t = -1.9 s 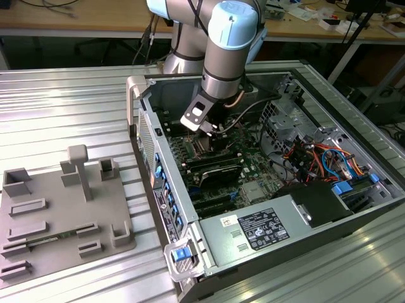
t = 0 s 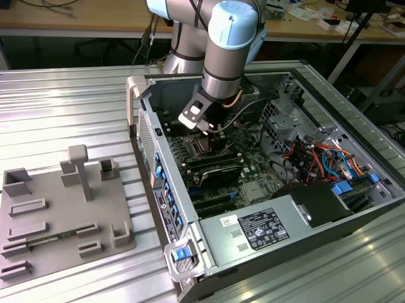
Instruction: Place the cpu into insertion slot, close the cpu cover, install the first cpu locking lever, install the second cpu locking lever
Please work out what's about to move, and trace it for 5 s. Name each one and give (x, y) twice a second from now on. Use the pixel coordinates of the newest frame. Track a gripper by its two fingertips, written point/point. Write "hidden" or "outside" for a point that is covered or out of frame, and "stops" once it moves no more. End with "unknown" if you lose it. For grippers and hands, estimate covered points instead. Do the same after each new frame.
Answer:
gripper: (213, 150)/(207, 135) (213, 150)/(207, 135) (213, 149)/(207, 134) (213, 149)/(207, 134) (213, 149)/(207, 134) (213, 149)/(207, 134) (214, 149)/(207, 132) (215, 147)/(207, 130) (215, 147)/(207, 130) (214, 142)/(209, 133) (212, 138)/(211, 135)

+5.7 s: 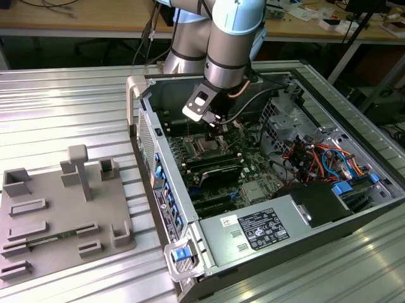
gripper: (212, 136)/(212, 136) (212, 136)/(212, 136) (212, 136)/(212, 136) (212, 136)/(212, 136) (212, 136)/(212, 135) (212, 134)/(212, 133) (215, 132)/(214, 132) (217, 130)/(217, 130) (219, 124)/(219, 124) (222, 123)/(222, 123) (226, 122)/(226, 122)

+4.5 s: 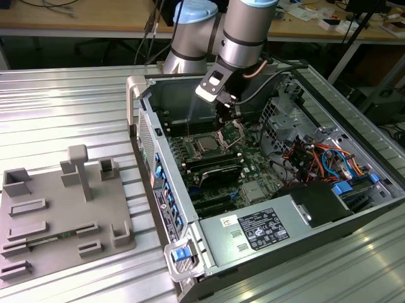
gripper: (222, 123)/(222, 123) (226, 122)/(226, 122) (230, 121)/(230, 121) (234, 120)/(234, 119) (238, 118)/(238, 117) (241, 115)/(241, 115) (246, 115)/(246, 114) (241, 125)/(241, 125) (240, 125)/(240, 124) (239, 124)/(239, 123) (237, 124)/(236, 124)

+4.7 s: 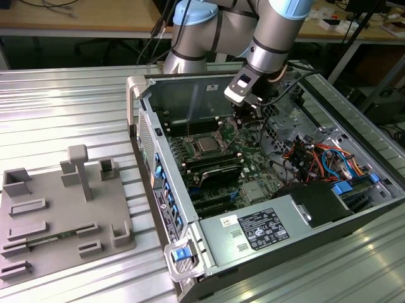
metal CPU cover frame: (227, 133) (225, 132) (223, 132) (216, 137) (208, 143) stops
gripper: (238, 124)/(238, 124) (235, 125)/(235, 124) (230, 125)/(230, 125) (226, 126)/(226, 126) (223, 127)/(222, 127) (217, 129)/(217, 129) (211, 132)/(210, 132) (206, 134)/(206, 133) (203, 135)/(203, 135) stops

